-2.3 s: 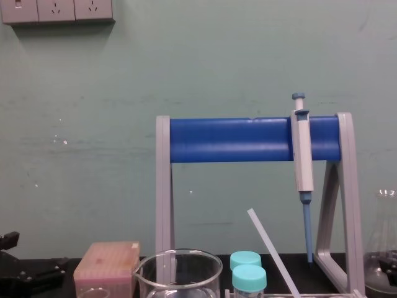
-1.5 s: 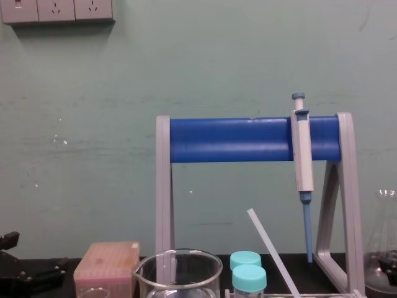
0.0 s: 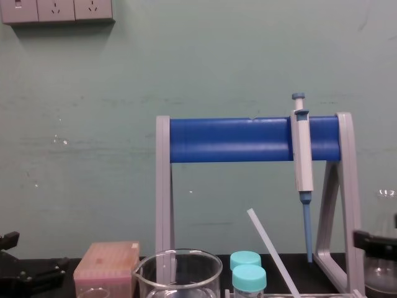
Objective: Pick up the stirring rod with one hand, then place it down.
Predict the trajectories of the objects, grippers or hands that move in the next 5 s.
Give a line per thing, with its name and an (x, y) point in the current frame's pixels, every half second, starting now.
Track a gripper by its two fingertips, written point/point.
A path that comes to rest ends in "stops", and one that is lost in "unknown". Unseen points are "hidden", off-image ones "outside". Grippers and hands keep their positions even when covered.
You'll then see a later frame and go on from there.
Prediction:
white stirring rod: (290, 284) (290, 284) (290, 284) (290, 284) (290, 284) (290, 284) (292, 283) (293, 255) (327, 196) (361, 187) (388, 180)
right black gripper: (356, 239)/(396, 221) (293, 235)/(324, 216) (245, 246)/(277, 226) (234, 251)/(266, 231) (238, 249)/(262, 233) (242, 246)/(258, 235) (251, 241)/(256, 238) (259, 206)/(264, 203) (301, 138)/(306, 136) (337, 134)/(344, 131) (366, 129)/(373, 127)

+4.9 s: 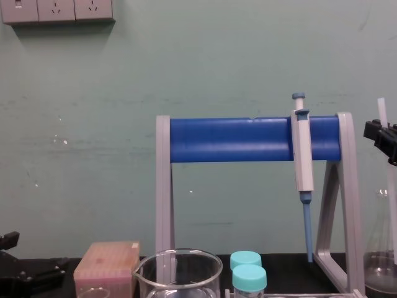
white stirring rod: (389, 181) (386, 179) (385, 178) (384, 177) (382, 177) (373, 178) (336, 165) (321, 184) (313, 212) (301, 226) (300, 256)
right black gripper: (367, 130)/(374, 127) (363, 128)/(370, 125) (362, 127)/(369, 124) (361, 126)/(368, 123) (359, 126)/(366, 124) (350, 126)/(357, 124) (314, 108)/(320, 105) (296, 128)/(302, 125) (285, 160)/(291, 156) (273, 173)/(279, 170) (270, 205)/(275, 202)

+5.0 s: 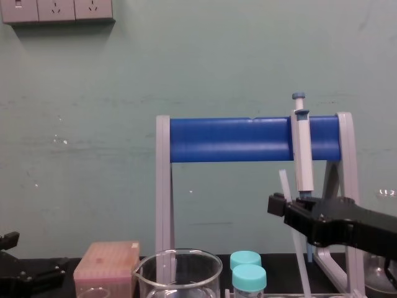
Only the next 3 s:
white stirring rod: (300, 256) (300, 263) (301, 269) (297, 278) (294, 284) stops
right black gripper: (270, 205)/(275, 202) (270, 213)/(275, 209) (270, 220)/(275, 217) (263, 223)/(279, 214) (261, 224)/(289, 209) (302, 222)/(333, 207) (380, 238)/(396, 222)

